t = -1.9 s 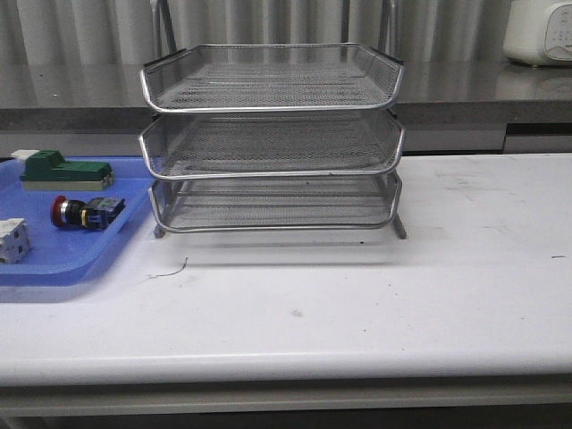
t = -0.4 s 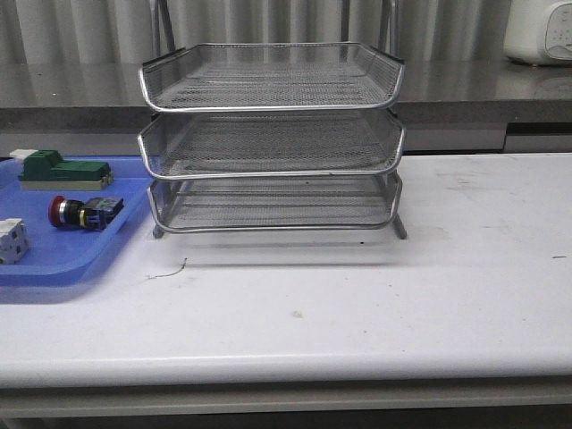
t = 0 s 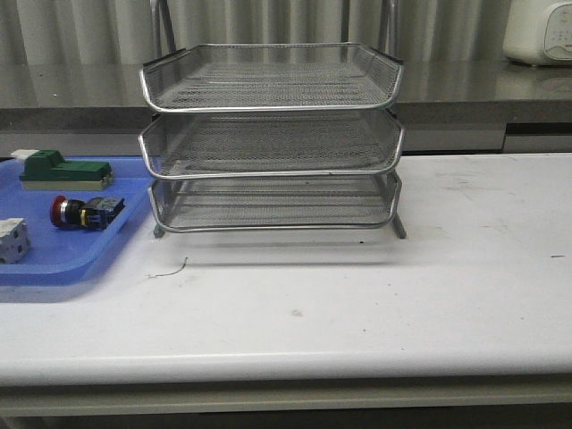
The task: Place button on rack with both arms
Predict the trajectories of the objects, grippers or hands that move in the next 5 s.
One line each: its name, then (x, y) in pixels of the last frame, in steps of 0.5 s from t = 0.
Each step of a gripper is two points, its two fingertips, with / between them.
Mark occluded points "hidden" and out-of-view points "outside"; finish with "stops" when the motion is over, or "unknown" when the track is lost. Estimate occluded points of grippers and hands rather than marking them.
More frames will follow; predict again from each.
silver wire mesh tray: (272, 143) (272, 143) (272, 143) (272, 143) (271, 143) (270, 141) (268, 150) (267, 162) (266, 172) (266, 182) (265, 188)
robot's right gripper: outside outside outside (488, 79)/(554, 113) (385, 128)/(420, 158) (374, 144)/(385, 155) (380, 155)/(386, 161) (411, 183)/(418, 190) (426, 203)/(439, 215) (418, 103)/(450, 130) outside

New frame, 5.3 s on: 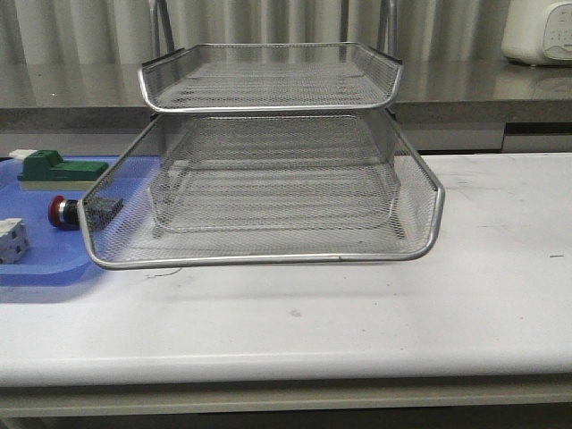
red push button switch: (87, 213) (87, 213) (87, 213) (87, 213) (87, 213) (87, 213) (87, 213) (86, 213) (85, 213) (84, 213) (93, 168)
robot's left gripper: outside outside outside outside outside outside/(5, 122) (33, 176)/(61, 197) (58, 211)/(83, 232) (76, 212)/(100, 234) (85, 214)/(99, 227) (69, 215)/(81, 224)

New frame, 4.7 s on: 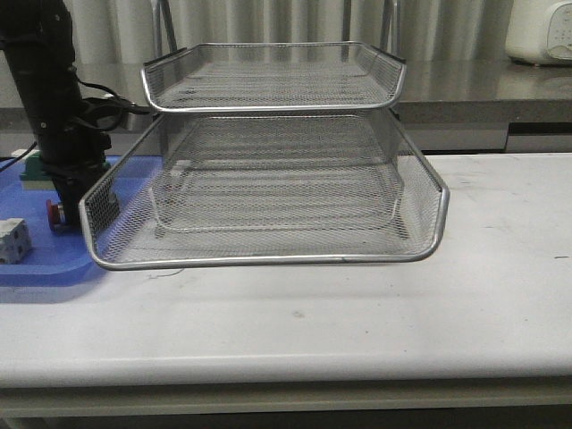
red push button switch: (83, 214) (98, 140) (114, 66) (183, 65) (252, 149) (259, 178) stops
robot's left gripper: (87, 215)/(98, 226) (38, 187)/(52, 194) (33, 40)/(52, 46) (214, 59)/(232, 65) (268, 169)/(286, 180) (268, 167)/(292, 182) (259, 87)/(281, 95) (50, 76)/(50, 76) outside outside outside

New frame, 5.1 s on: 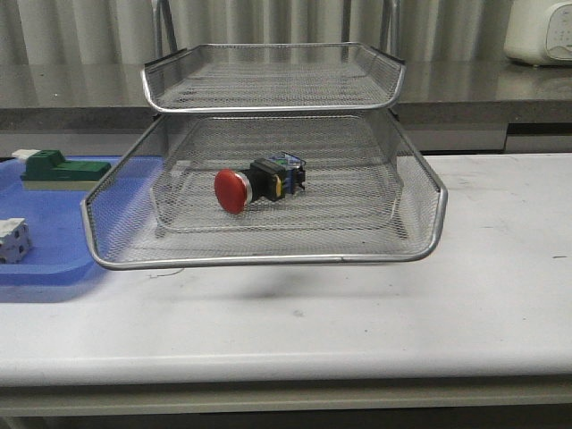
red push button switch: (260, 181) (260, 181) (260, 181) (260, 181) (261, 174) (264, 155) (267, 136) (268, 131) stops
silver wire mesh tray: (265, 188) (265, 188) (265, 188) (265, 188) (266, 181) (269, 163) (271, 146) stops
robot's right gripper: outside outside (366, 118)/(366, 118) (215, 294)/(215, 294) (229, 291)/(229, 291) (266, 216)/(266, 216) (269, 202)/(269, 202) (281, 202)/(281, 202) (325, 146)/(325, 146) outside outside

